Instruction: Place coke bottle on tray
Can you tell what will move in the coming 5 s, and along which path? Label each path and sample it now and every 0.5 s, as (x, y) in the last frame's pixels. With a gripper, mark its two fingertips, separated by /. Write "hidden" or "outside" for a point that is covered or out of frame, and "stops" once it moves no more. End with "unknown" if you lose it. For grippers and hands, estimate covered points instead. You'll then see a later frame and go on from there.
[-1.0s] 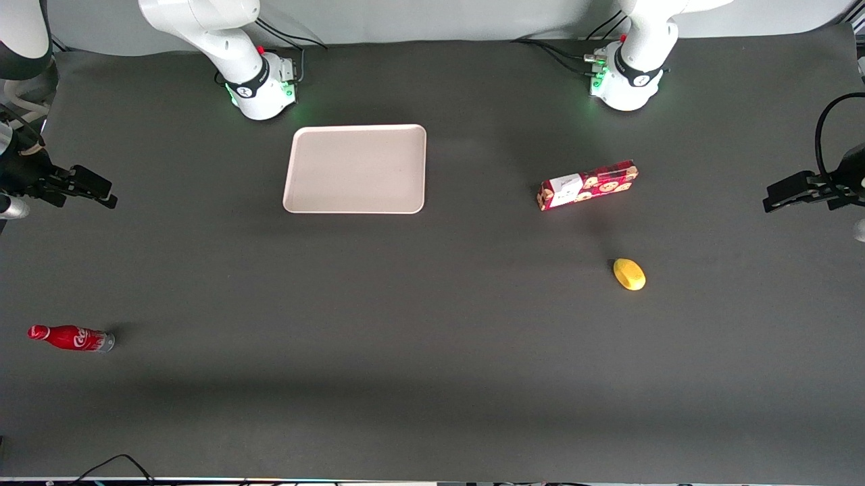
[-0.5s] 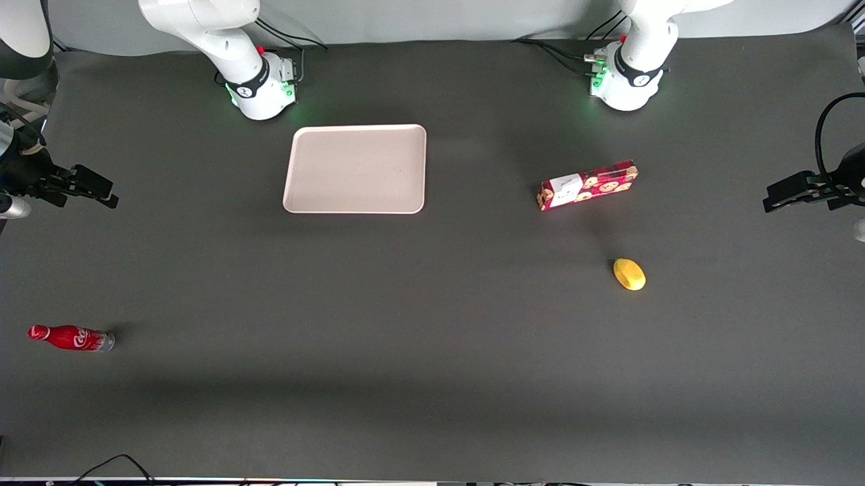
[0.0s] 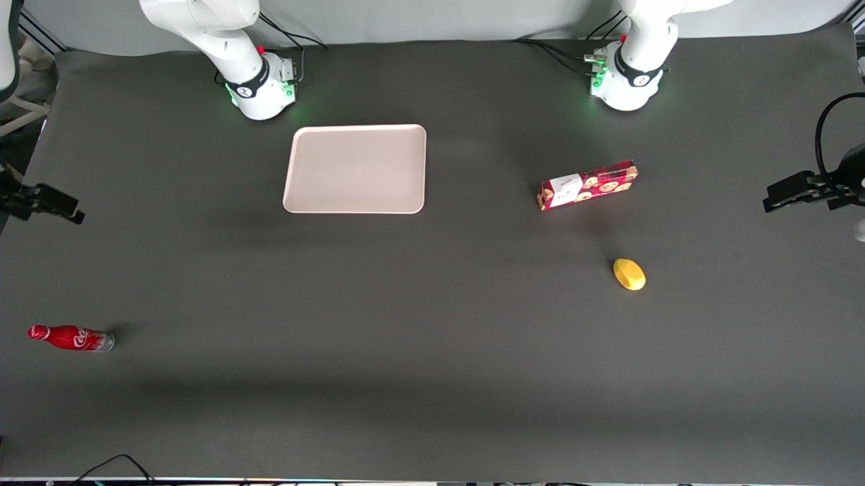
red coke bottle: (73, 337) (73, 337) (73, 337) (73, 337) (73, 337) (73, 337) (73, 337) (73, 337) (71, 338) (95, 310) (134, 262)
gripper: (33, 216)/(81, 220) (4, 286)/(54, 284) (10, 319)/(58, 317) (20, 333)/(64, 331) (16, 332)/(60, 329) (25, 334)/(62, 331) (29, 335)/(63, 332) (35, 335)/(62, 333) (41, 337)/(58, 336) (40, 344)/(56, 343) (59, 299)/(75, 301)

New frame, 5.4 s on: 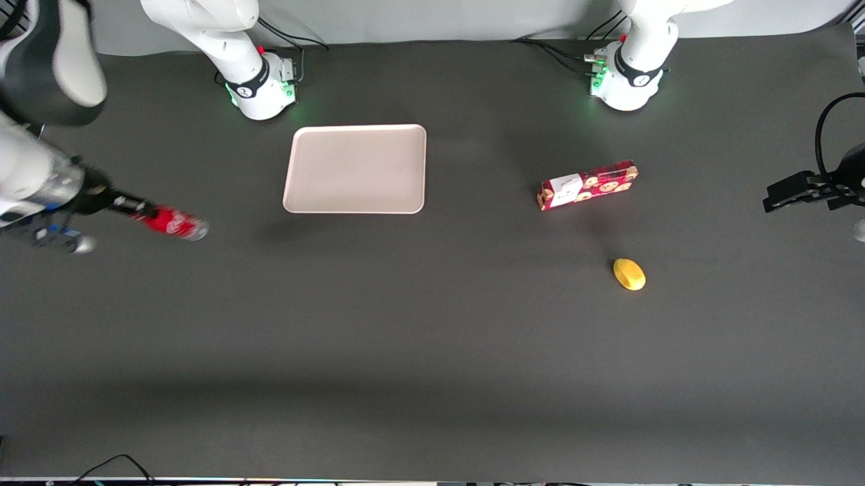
red coke bottle: (169, 221) (271, 181) (293, 173) (298, 168) (301, 164) stops
gripper: (138, 213)/(153, 217) (259, 167)/(273, 171) (282, 164)/(295, 167) (290, 159)/(304, 162) (293, 159)/(306, 161) (288, 156)/(316, 162) (283, 160)/(320, 168) (217, 201)/(260, 210) (96, 209)/(147, 212) (70, 207)/(123, 207) (58, 205)/(110, 204)

